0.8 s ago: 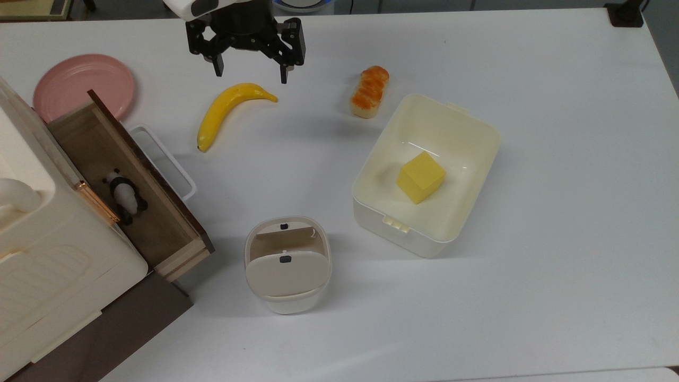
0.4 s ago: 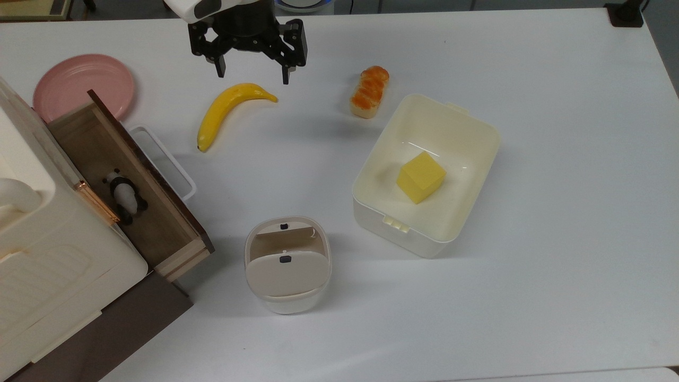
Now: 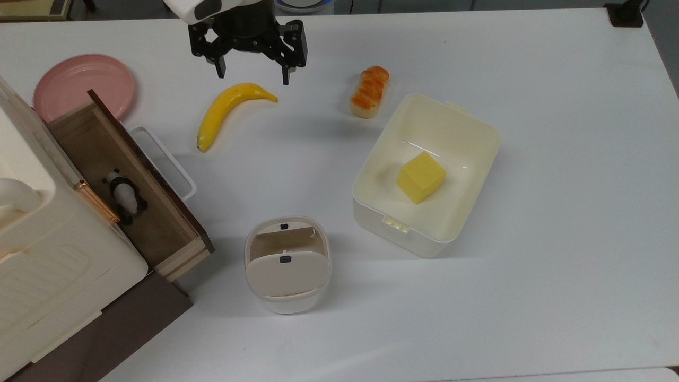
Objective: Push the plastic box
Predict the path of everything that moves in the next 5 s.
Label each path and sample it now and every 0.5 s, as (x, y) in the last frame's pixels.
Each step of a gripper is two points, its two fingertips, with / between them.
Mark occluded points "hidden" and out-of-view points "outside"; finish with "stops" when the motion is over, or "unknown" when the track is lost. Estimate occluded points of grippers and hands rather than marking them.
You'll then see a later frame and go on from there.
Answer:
translucent cream plastic box: (426, 175) (426, 175) (426, 175) (426, 175) (426, 175) (426, 175) (433, 177) (451, 184) (465, 190) stops
yellow cube: (421, 177) (421, 177) (421, 177) (421, 177) (421, 177) (421, 177) (427, 178) (443, 185) (456, 190) stops
gripper: (224, 75)/(283, 81) (224, 75)/(283, 80) (228, 75)/(286, 78) (268, 81)/(313, 53) (316, 120)/(340, 79) (343, 155)/(361, 116) (366, 166)/(385, 130) (391, 178)/(411, 145) (375, 166)/(400, 133) (262, 83)/(319, 78) (222, 65)/(281, 69)

